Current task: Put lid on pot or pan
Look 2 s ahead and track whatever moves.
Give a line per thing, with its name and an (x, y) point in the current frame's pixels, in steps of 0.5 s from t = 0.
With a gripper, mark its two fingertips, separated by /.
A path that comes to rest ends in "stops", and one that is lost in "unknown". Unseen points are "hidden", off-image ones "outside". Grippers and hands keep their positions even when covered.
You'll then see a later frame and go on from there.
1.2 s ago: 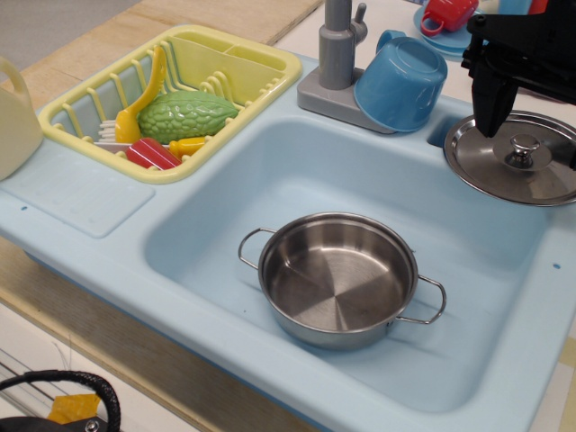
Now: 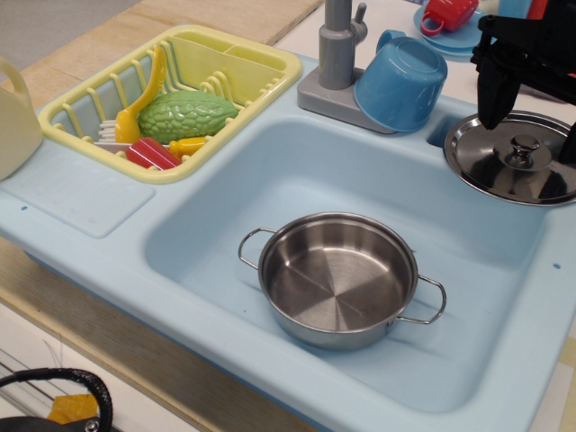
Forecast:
steel pot lid: (521, 158) (526, 160) (531, 163) (485, 175) (406, 193)
black robot gripper: (490, 129)/(565, 163) (502, 144)/(558, 167) (514, 159)/(552, 172) (468, 176)/(500, 185) (385, 194)/(419, 204)

